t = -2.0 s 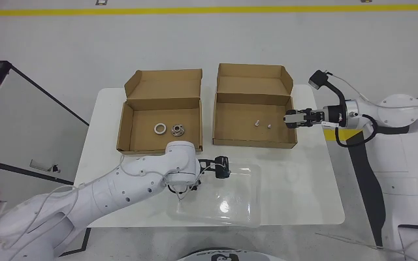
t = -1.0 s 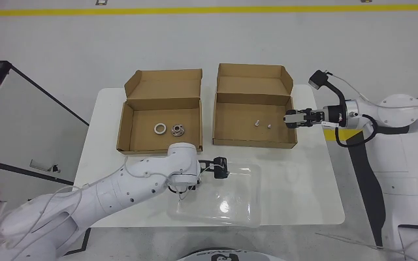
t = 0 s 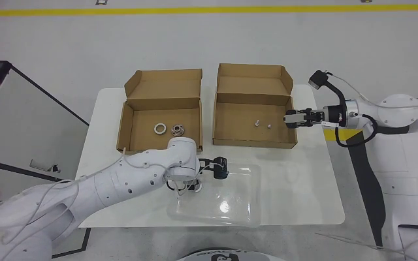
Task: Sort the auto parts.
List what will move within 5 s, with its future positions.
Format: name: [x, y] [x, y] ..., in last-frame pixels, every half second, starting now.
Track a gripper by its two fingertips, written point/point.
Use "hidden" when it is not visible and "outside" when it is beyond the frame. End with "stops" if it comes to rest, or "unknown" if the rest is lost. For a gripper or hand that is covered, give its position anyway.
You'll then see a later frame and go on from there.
silver metal ring: [195, 186] [195, 185] [195, 185] [194, 186] [193, 186] [193, 185] [199, 179] [207, 169] [213, 164] [225, 159] [217, 134]
robot's left gripper: [194, 172]/[194, 190] [195, 175]/[194, 191] [197, 176]/[195, 191] [195, 176]/[193, 191] [195, 176]/[193, 190] [194, 181]/[194, 182] [198, 175]/[198, 176] [208, 161]/[208, 162] [209, 161]/[209, 161] [233, 155]/[233, 156] [229, 128]/[228, 129]

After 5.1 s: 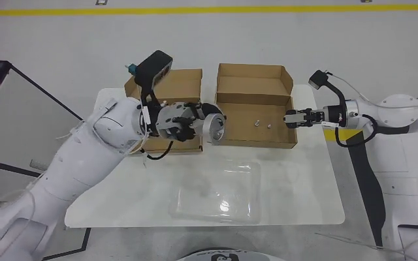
silver metal ring: [214, 128] [197, 118] [145, 108] [120, 103] [109, 101] [85, 97] [96, 102] [101, 105] [124, 88] [170, 78] [231, 84]
robot's left gripper: [226, 121]/[225, 122] [212, 110]/[211, 111] [130, 88]/[128, 88] [153, 97]/[151, 97] [117, 86]/[115, 87] [126, 94]/[124, 95] [129, 96]/[128, 97] [123, 98]/[122, 99] [123, 98]/[122, 99] [190, 63]/[190, 63] [243, 85]/[243, 85]

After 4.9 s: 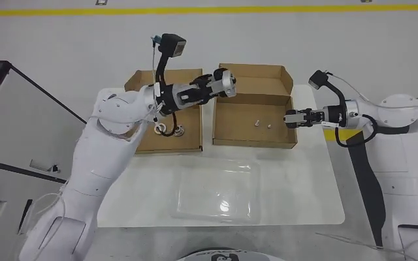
silver metal ring: [229, 84] [240, 85] [200, 78] [169, 88] [158, 94] [148, 105] [145, 116] [145, 123] stops
robot's left gripper: [236, 82]/[236, 82] [242, 84]/[242, 84] [198, 77]/[199, 77] [162, 87]/[163, 88] [158, 91]/[159, 91] [144, 106]/[144, 106] [141, 116]/[142, 116] [140, 122]/[140, 122] [139, 124]/[140, 124] [124, 108]/[155, 119] [135, 105]/[165, 114]

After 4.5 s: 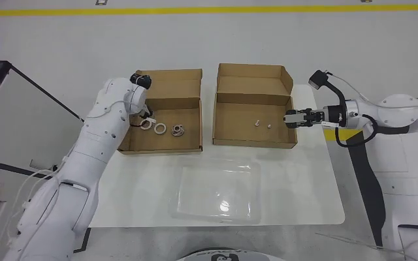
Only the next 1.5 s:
robot's left gripper: [124, 108]/[155, 119] [135, 105]/[165, 114] [139, 105]/[150, 109] [138, 105]/[148, 109]

